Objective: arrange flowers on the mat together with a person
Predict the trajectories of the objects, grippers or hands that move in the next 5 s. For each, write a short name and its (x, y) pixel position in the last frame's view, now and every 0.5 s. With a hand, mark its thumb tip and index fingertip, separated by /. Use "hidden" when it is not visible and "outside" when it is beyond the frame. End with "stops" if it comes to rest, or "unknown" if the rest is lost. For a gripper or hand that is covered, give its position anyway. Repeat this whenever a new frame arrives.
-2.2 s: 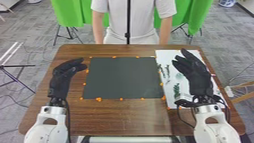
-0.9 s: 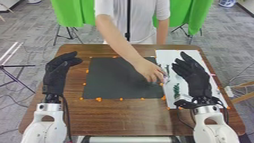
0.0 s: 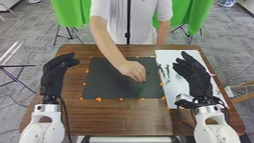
green leafy sprig: (143, 83) (99, 85) (100, 87) (101, 87) stops
left robot hand: (79, 62)/(74, 54) (77, 64)/(72, 56) (73, 72)/(68, 64) (73, 74)/(69, 66) (73, 74)/(69, 67) (73, 74)/(69, 67) (73, 74)/(69, 67) (73, 74)/(69, 67) (74, 75)/(70, 67) stops
right robot hand: (176, 59)/(183, 52) (177, 59)/(183, 52) (185, 56)/(191, 49) (187, 55)/(194, 48) (187, 55)/(193, 48) (186, 55)/(192, 48) (186, 55)/(192, 48) (186, 55)/(192, 48) (187, 55)/(193, 47) (220, 64)/(226, 59) (220, 79)/(231, 73)
human hand on the left: (143, 78)/(144, 81) (102, 78)/(101, 83) (102, 81)/(96, 86) (111, 72)/(106, 82) (110, 70)/(106, 81) (111, 69)/(99, 88) (111, 71)/(102, 86) (110, 71)/(104, 81) (111, 48)/(108, 53) (112, 43)/(109, 48) (114, 43)/(110, 46)

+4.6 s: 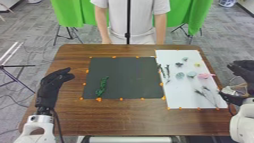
yellow-green branching sprig: (208, 95) (208, 95) (208, 95) (207, 95) (193, 83) (167, 68) (131, 71) (113, 85) stops
left robot hand: (75, 76)/(70, 68) (75, 76)/(71, 68) (75, 76)/(71, 68) (76, 75)/(72, 67) (77, 74)/(73, 66) (77, 74)/(73, 66) (78, 75)/(75, 67) (78, 75)/(75, 68) (80, 76)/(76, 68) stops
right robot hand: (228, 66)/(234, 62) (218, 82)/(230, 76) (209, 92)/(222, 84) (206, 92)/(215, 87) (192, 81)/(199, 77) (167, 66)/(173, 63) (133, 69)/(138, 66) (115, 83)/(120, 79) (115, 82)/(120, 78) (115, 82)/(121, 77) (116, 81)/(122, 76)
human hand on the left: (112, 43)/(109, 48) (114, 42)/(111, 46) (118, 37)/(116, 40) (121, 33)/(120, 36) (122, 32)/(121, 36) (124, 31)/(123, 35) (124, 33)/(123, 37) (125, 35)/(124, 39) (126, 37)/(125, 41) (122, 40)/(120, 43) (114, 42)/(112, 46)
human hand on the right: outside (152, 43)/(155, 46) (147, 37)/(149, 40) (143, 31)/(143, 35) (144, 31)/(145, 35) (146, 32)/(146, 36) (140, 34)/(140, 38) (137, 41)/(139, 44) (138, 41)/(139, 44) (141, 42)/(143, 45) (147, 42)/(149, 46)

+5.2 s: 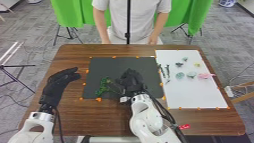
dark green forked sprig: (164, 73) (164, 73) (164, 73) (164, 73) (164, 73) (164, 73) (164, 73) (164, 73) (154, 78) (140, 86) (140, 86)
left robot hand: (81, 76)/(77, 68) (79, 76)/(76, 68) (80, 76)/(77, 68) (79, 75)/(75, 67) (79, 74)/(74, 66) (78, 73)/(73, 65) (77, 71)/(72, 63) (78, 71)/(74, 63) (85, 71)/(82, 63) (90, 71)/(86, 63) (89, 71)/(86, 64)
right robot hand: (116, 81)/(122, 75) (124, 85)/(129, 81) (120, 88)/(126, 82) (142, 80)/(149, 74) (165, 72)/(171, 66) (187, 64)/(194, 58) (184, 65)/(190, 59) (180, 65)/(186, 59) (174, 62)/(180, 56) (171, 58)/(176, 52) (171, 59)/(176, 52)
human hand on the left: (111, 43)/(109, 48) outside outside outside outside outside outside (144, 63)/(148, 65) (151, 74)/(151, 78) (134, 73)/(133, 78) (120, 53)/(118, 57)

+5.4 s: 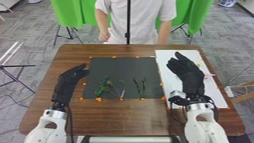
round light blue flower: (180, 76) (180, 76) (180, 76) (180, 76) (180, 76) hidden hidden (94, 71) hidden hidden hidden
left robot hand: (89, 71)/(86, 64) (91, 74)/(87, 67) (90, 75)/(87, 68) (89, 75)/(86, 68) (88, 75)/(86, 68) (87, 75)/(84, 68) (67, 72)/(62, 65) (55, 76)/(48, 69) (55, 77)/(47, 70) (60, 76)/(52, 69) (63, 75)/(55, 68)
right robot hand: (171, 59)/(176, 52) (171, 64)/(171, 54) (174, 71)/(177, 64) (175, 74)/(177, 66) (176, 77)/(178, 68) (179, 78)/(179, 71) (165, 68)/(165, 62) (115, 69)/(113, 62) (91, 74)/(87, 67) (90, 80)/(85, 72) (90, 84)/(84, 75)

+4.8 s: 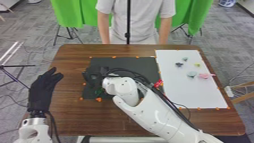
pale blue rose: (192, 75) (192, 75) (192, 75) (192, 75) hidden hidden hidden hidden (142, 78) (109, 72) (104, 73)
left robot hand: (63, 75)/(55, 68) (63, 76)/(55, 68) (64, 76)/(56, 69) (66, 76)/(59, 69) (75, 75)/(69, 68) (83, 72)/(78, 65) (82, 72)/(77, 64) (78, 73)/(72, 65) (74, 74)/(68, 66) (70, 77)/(64, 69) (70, 77)/(64, 70)
right robot hand: (90, 84)/(83, 75) (91, 85)/(86, 76) (91, 75)/(84, 60) (125, 54)/(115, 33) (177, 50)/(175, 32) (179, 62)/(188, 54) (181, 61)/(188, 55) (181, 61)/(188, 55) (181, 62)/(187, 56) (180, 62)/(186, 56) (179, 63)/(185, 57)
human hand on the left: outside outside outside outside outside outside (167, 39)/(169, 42) (156, 57)/(154, 60) (145, 75)/(139, 79) (112, 71)/(104, 71) (116, 68)/(107, 68)

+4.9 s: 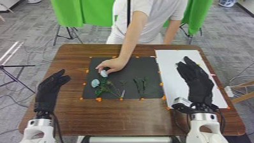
pink flower: (206, 76) (206, 76) (206, 76) (206, 76) (206, 76) (206, 76) (206, 76) (206, 77) (187, 61) (133, 61) (99, 74)
left robot hand: (70, 77)/(64, 70) (70, 77)/(65, 69) (70, 77)/(65, 70) (72, 77)/(66, 70) (73, 76)/(68, 69) (75, 76)/(70, 68) (75, 76)/(69, 68) (72, 76)/(65, 68) (70, 76)/(64, 68) (69, 76)/(63, 69) (72, 75)/(66, 68)
right robot hand: (179, 63)/(185, 57) (178, 62)/(184, 57) (179, 63)/(185, 57) (198, 59)/(203, 47) (208, 67)/(210, 54) (209, 73)/(211, 63) (207, 77)/(208, 68) (206, 79)/(206, 72) (189, 63)/(189, 54) (138, 63)/(134, 55) (104, 74)/(98, 66)
human hand on the left: (107, 73)/(98, 71) (154, 49)/(140, 56) (124, 40)/(121, 44) outside outside outside outside outside outside outside outside

